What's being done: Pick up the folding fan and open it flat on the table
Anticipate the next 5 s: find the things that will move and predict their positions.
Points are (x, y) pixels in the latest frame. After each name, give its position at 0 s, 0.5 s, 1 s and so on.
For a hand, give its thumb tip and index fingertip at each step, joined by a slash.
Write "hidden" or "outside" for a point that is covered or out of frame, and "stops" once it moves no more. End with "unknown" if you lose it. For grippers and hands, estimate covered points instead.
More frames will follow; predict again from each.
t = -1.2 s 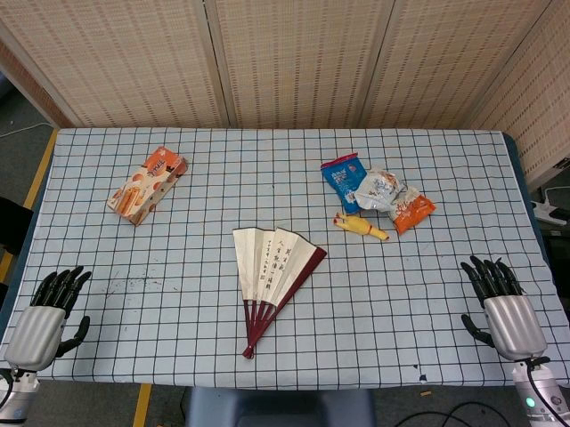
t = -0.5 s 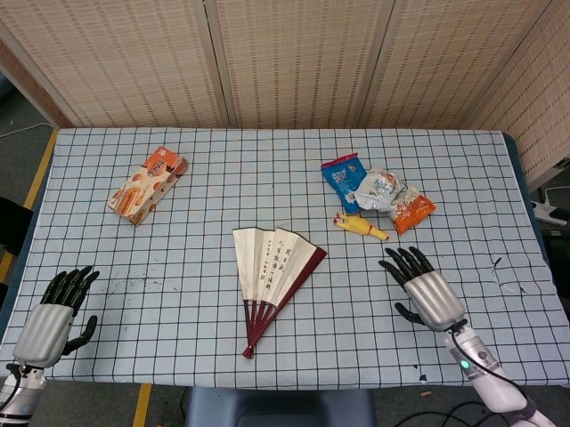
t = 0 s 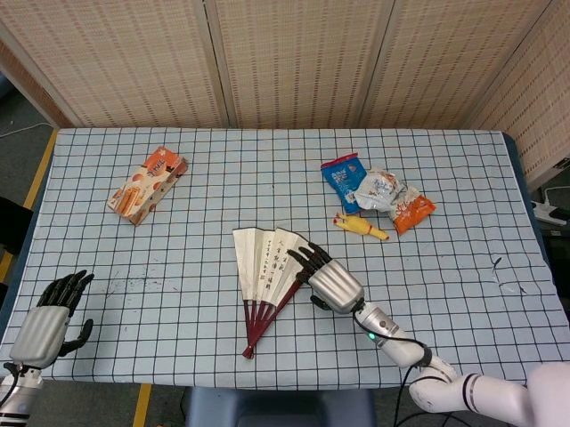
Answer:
paper folding fan with dark red ribs: (272, 275) (272, 275) (271, 275) (270, 275) (263, 276) (241, 273) (214, 264) (202, 268) (195, 268) (211, 259) (218, 252)
left robot hand: (90, 319)/(94, 275) (92, 324)/(96, 278) (89, 322)/(91, 277) (89, 322)/(93, 277) (98, 316)/(103, 276) (132, 300)/(136, 264) (183, 283)/(180, 240) (195, 278)/(194, 245) (189, 273)/(191, 248) (165, 263)/(169, 246) (149, 259)/(149, 247)
right robot hand: (312, 297)/(297, 276) (301, 295)/(288, 276) (291, 295)/(281, 279) (285, 295)/(275, 279) (277, 295)/(268, 281) (259, 291)/(255, 278) (236, 279)/(237, 268) (226, 278)/(228, 268) (227, 272)/(230, 263) (247, 269)/(250, 260) (268, 271)/(271, 262)

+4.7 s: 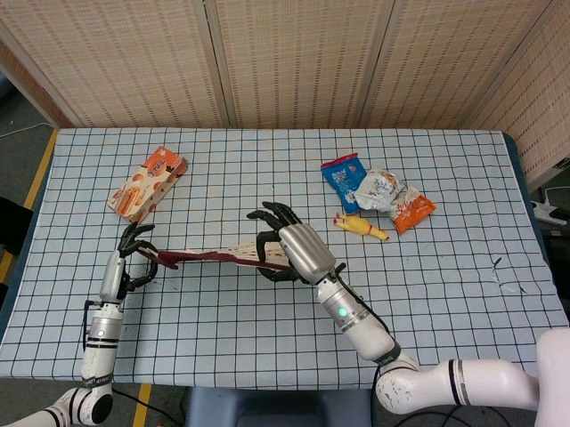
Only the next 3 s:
paper folding fan with dark red ribs: (220, 256) (216, 249) (246, 269) (282, 281) (318, 285) (311, 291) (311, 291)
left robot hand: (154, 261)/(157, 252) (145, 258)/(143, 245) (136, 269)/(136, 246) (127, 274)/(128, 248) (123, 278)/(124, 249) (128, 296)/(127, 257) (90, 311)/(92, 268)
right robot hand: (258, 269)/(262, 261) (275, 273)/(278, 262) (294, 298)/(292, 287) (332, 324)/(319, 304) (370, 323)/(341, 278) (384, 328)/(364, 297) (458, 315)/(458, 254)

